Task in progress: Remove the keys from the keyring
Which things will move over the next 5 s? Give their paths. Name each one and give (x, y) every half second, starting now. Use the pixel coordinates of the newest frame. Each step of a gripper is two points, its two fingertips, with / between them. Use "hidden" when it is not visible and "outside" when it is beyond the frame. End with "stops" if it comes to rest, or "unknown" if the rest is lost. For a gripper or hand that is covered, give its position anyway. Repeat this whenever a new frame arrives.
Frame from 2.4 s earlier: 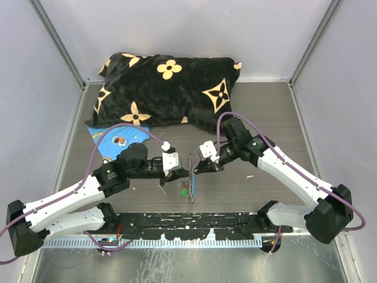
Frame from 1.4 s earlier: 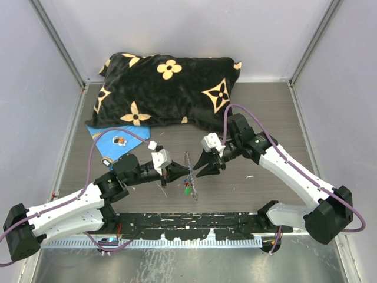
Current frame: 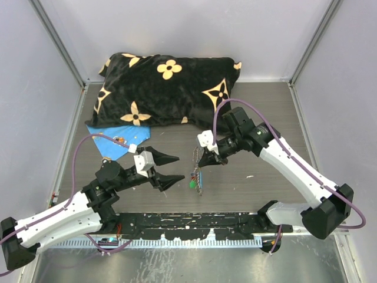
robot's left gripper: (180, 159)/(185, 175) (191, 156)/(196, 169) (198, 158)/(200, 166) (201, 159)/(203, 164) (203, 160)/(204, 164) (204, 161)/(205, 164) (204, 162)/(205, 163) (202, 163)/(202, 163) stops
robot's right gripper: (199, 165)/(199, 165) (203, 161)/(203, 161) (204, 161)/(204, 161) (204, 161)/(204, 161) (204, 162)/(204, 162) (205, 162)/(205, 162) (205, 163)/(205, 163) (204, 162)/(203, 159) (208, 162)/(206, 152) (203, 167)/(201, 156) (201, 164)/(199, 159)

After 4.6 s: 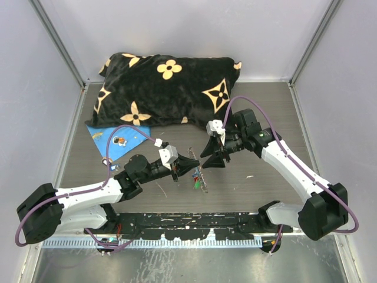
large metal keyring with colored keys: (197, 171) (198, 170) (198, 171) (200, 170) (209, 175) (207, 176) (206, 175) (205, 177) (205, 176) (201, 171) (197, 167)
robot's left gripper: (199, 162)/(199, 163) (199, 162)/(199, 162) (199, 161)/(199, 162) (185, 157)/(190, 173) (192, 161)/(195, 173) (201, 165)/(203, 171) (203, 165)/(204, 170) (205, 166)/(205, 169) (205, 167)/(205, 168) (200, 165)/(200, 165) (197, 158)/(197, 158)
robot's right gripper: (202, 166)/(200, 157) (200, 165)/(199, 160) (199, 164)/(199, 164) (202, 159)/(202, 159) (207, 165)/(207, 165) (207, 166)/(207, 166) (206, 166)/(206, 166) (206, 167)/(206, 167) (207, 168)/(206, 167) (208, 164)/(205, 153) (202, 161)/(199, 151)

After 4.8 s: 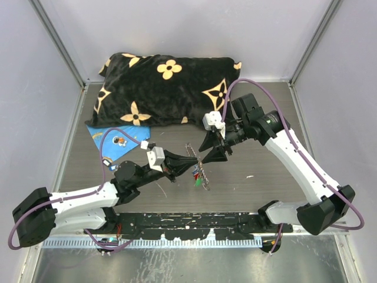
robot's left gripper: (197, 159)/(198, 160) (196, 157)/(197, 157) (196, 156)/(197, 157) (185, 157)/(190, 168) (193, 162)/(197, 173) (201, 161)/(203, 167) (203, 163)/(204, 165) (202, 164)/(203, 164) (197, 160)/(197, 161) (195, 154)/(195, 154) (194, 152)/(194, 153)
robot's right gripper: (202, 161)/(199, 151) (201, 161)/(199, 154) (199, 160)/(198, 159) (202, 159)/(202, 159) (207, 162)/(207, 162) (207, 163)/(207, 163) (205, 164)/(205, 164) (205, 165)/(205, 164) (207, 162)/(204, 150) (200, 159)/(198, 151) (197, 156)/(197, 153)

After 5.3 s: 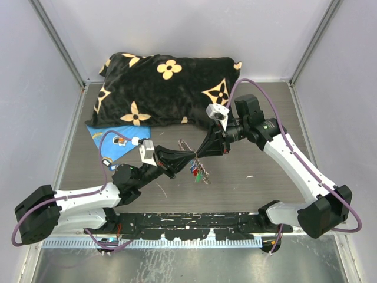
large metal keyring with colored keys: (195, 163) (195, 163) (199, 162) (200, 161) (201, 161) (201, 162) stops
robot's left gripper: (194, 152)/(195, 153) (194, 151)/(195, 154) (172, 132)/(174, 134) (181, 126)/(181, 126) (180, 124)/(180, 123) (180, 124)/(179, 123) (179, 123)/(179, 123) (178, 123)/(178, 122) (173, 119)/(173, 118) (165, 116)/(164, 116) (157, 116)/(156, 115)
robot's right gripper: (197, 156)/(196, 154) (198, 155)/(198, 155) (202, 154)/(202, 154) (203, 153)/(203, 153) (204, 152)/(204, 152) (204, 152)/(204, 152) (205, 152)/(205, 152) stops

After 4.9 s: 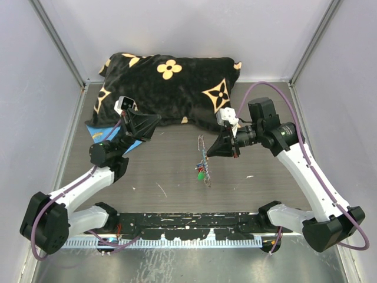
robot's left gripper: (160, 115)/(159, 115) (157, 116)/(156, 116) (157, 116)/(155, 116) (157, 117)/(155, 116) (169, 136)/(167, 142) (194, 166)/(195, 173) (202, 161)/(204, 167) (203, 157)/(206, 163) stops

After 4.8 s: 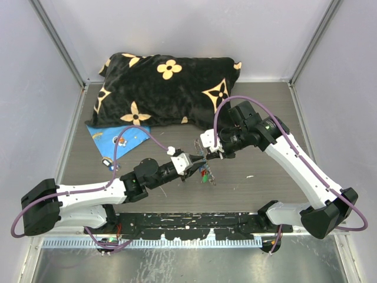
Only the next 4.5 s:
robot's left gripper: (203, 157)/(205, 161) (202, 155)/(205, 160) (200, 154)/(203, 159) (202, 156)/(204, 160) (204, 159)/(204, 160) (203, 159)/(203, 160) (200, 160)/(200, 161) (200, 158)/(200, 159) (200, 158)/(200, 159) (195, 156)/(199, 163)

